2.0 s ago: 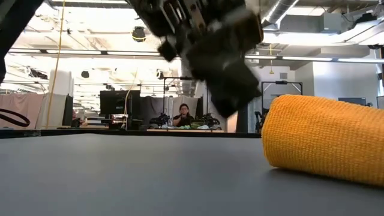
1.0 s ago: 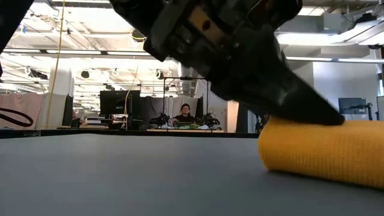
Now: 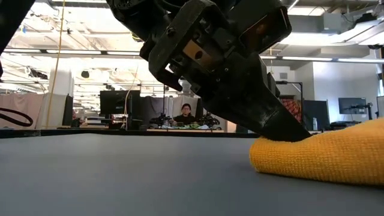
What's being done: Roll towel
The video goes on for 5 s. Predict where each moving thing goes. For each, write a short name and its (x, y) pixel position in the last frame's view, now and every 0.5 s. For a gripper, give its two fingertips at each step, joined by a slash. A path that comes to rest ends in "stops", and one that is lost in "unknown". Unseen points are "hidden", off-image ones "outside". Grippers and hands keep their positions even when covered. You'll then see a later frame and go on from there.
rolled yellow towel: (328, 155) (328, 155) (329, 149) (329, 148) (331, 147) (335, 140) (335, 145) (336, 151) stops
robot's left gripper: (311, 149)/(311, 149) (309, 151)/(309, 151) (305, 149)/(305, 149) (316, 136)/(316, 136) (326, 125)/(326, 125) (325, 121)/(325, 121) (319, 75)/(319, 75) (351, 98)/(351, 98) (364, 155)/(364, 155) (347, 171)/(347, 171) (339, 169)/(339, 169)

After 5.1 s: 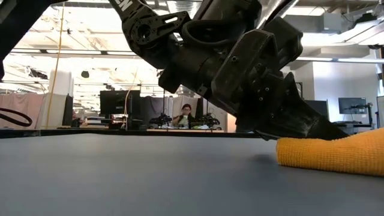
rolled yellow towel: (336, 154) (336, 151) (334, 147) (338, 135) (339, 137) (338, 143) (337, 142) (338, 140) (339, 138) stops
robot's left gripper: (338, 169)/(338, 169) (327, 171)/(327, 171) (328, 148)/(328, 148) (333, 99)/(333, 99) (339, 112)/(339, 112) (322, 133)/(322, 133) (314, 143)/(314, 143) (318, 138)/(318, 138) (318, 137)/(318, 137) (324, 78)/(324, 78) (338, 101)/(338, 101)

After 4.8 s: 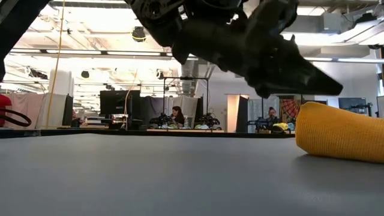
rolled yellow towel: (341, 134) (340, 141) (340, 141) (340, 142) (342, 143) (342, 137) (342, 137) (342, 137) (339, 139) (337, 141) (293, 138)
robot's left gripper: (339, 86)/(339, 86) (333, 129)/(333, 129) (331, 132)/(331, 132) (327, 135)/(327, 135) (326, 137)/(326, 137) (322, 110)/(325, 109) (372, 106)/(379, 102) (372, 105)/outside (368, 150)/outside (338, 171)/(344, 174) (302, 153)/(302, 153)

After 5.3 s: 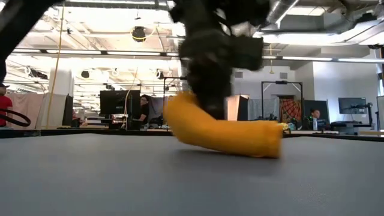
rolled yellow towel: (221, 132) (103, 130) (50, 130) (52, 130) (53, 130) (53, 130) (53, 130) (53, 130) (52, 129) (41, 128) (40, 128)
robot's left gripper: (225, 132)/(225, 132) (114, 128)/(114, 128) (43, 139)/(43, 139) (58, 135)/(60, 134) (59, 128)/(64, 127) (90, 96)/(91, 94) (115, 117)/(113, 114) (129, 104)/(129, 104) (108, 148)/(108, 148) (98, 135)/(98, 135) (112, 110)/(112, 110)
robot's right gripper: outside outside (308, 41)/(309, 41) (276, 74)/(276, 75) (274, 77)/(274, 78) (276, 77)/(277, 78) (280, 78)/(281, 79) (284, 81)/(284, 82) (288, 84)/(288, 85) (289, 83)/(289, 84) (291, 83)/(291, 84)

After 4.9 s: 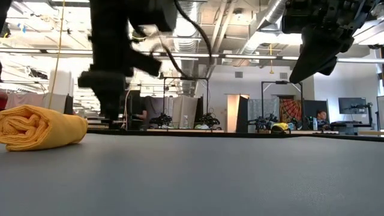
robot's left gripper: (116, 123)/(116, 123) (90, 125)/(90, 125) (88, 130)/(88, 130) (146, 76)/(146, 76) (123, 34)/(123, 34) (109, 53)/(109, 53) (107, 69)/(107, 69) (105, 84)/(105, 84) stops
robot's right gripper: (292, 83)/(292, 84) (291, 83)/(291, 83) (288, 81)/(288, 82) (283, 54)/(283, 55) (293, 49)/(293, 50) (309, 81)/(308, 82) (305, 78)/(304, 78) (303, 81)/(303, 81) stops

